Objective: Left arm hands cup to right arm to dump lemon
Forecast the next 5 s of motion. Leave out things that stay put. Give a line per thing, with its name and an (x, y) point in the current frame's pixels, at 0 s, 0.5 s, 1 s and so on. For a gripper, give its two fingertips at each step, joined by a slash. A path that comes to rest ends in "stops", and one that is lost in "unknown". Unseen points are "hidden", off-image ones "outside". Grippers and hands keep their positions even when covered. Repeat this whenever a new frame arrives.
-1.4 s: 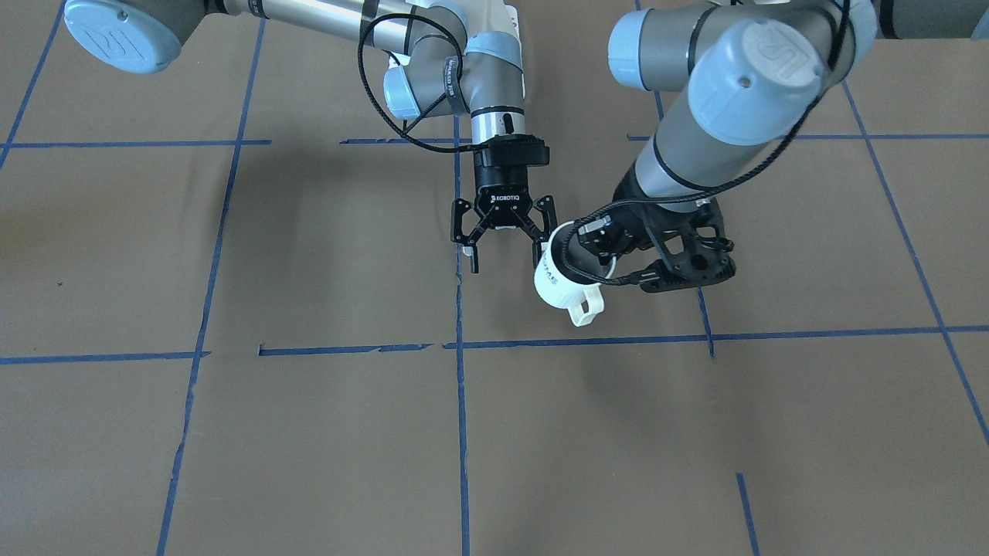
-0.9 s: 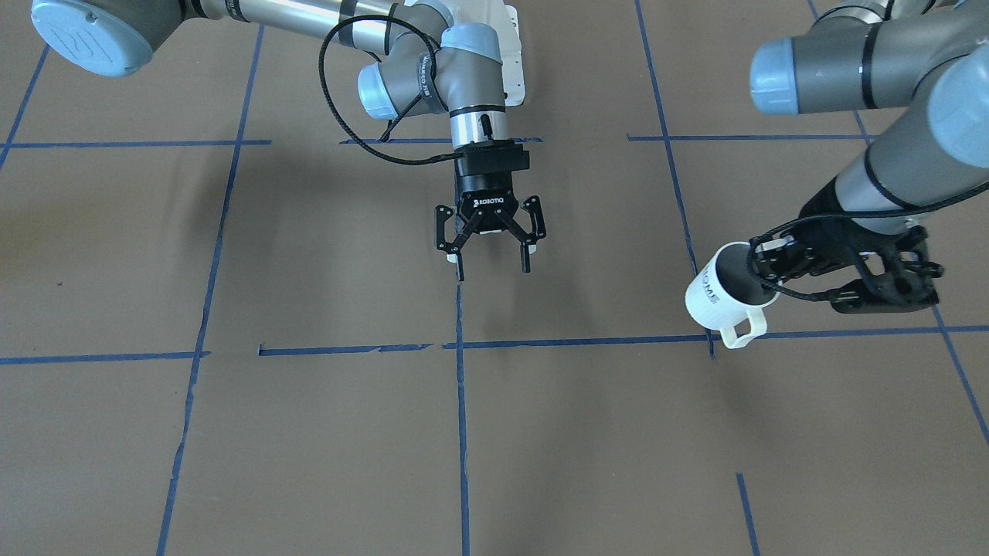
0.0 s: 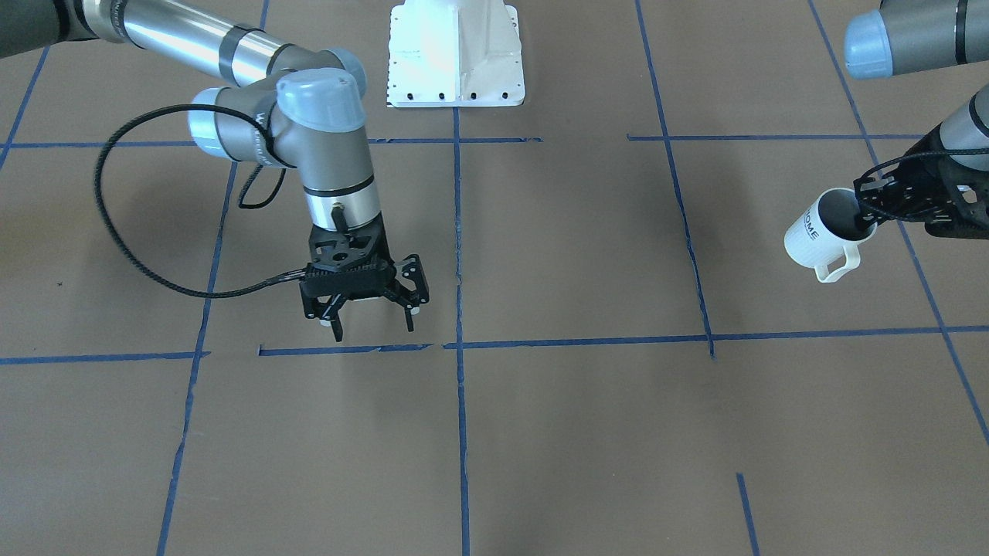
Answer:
white mug: (825, 233) (818, 243) (812, 254) (807, 256) stops
robot's left gripper: (861, 227)/(858, 227) (866, 227)/(863, 227) (851, 243)/(848, 243) (827, 252)/(821, 252) (871, 232)/(823, 229) (960, 218)/(893, 208) outside outside outside stops
robot's right gripper: (411, 329)/(346, 338) (308, 332)/(236, 340) (208, 316)/(127, 332) (182, 314)/(100, 332) (180, 315)/(98, 332) (119, 316)/(35, 336) outside outside outside stops

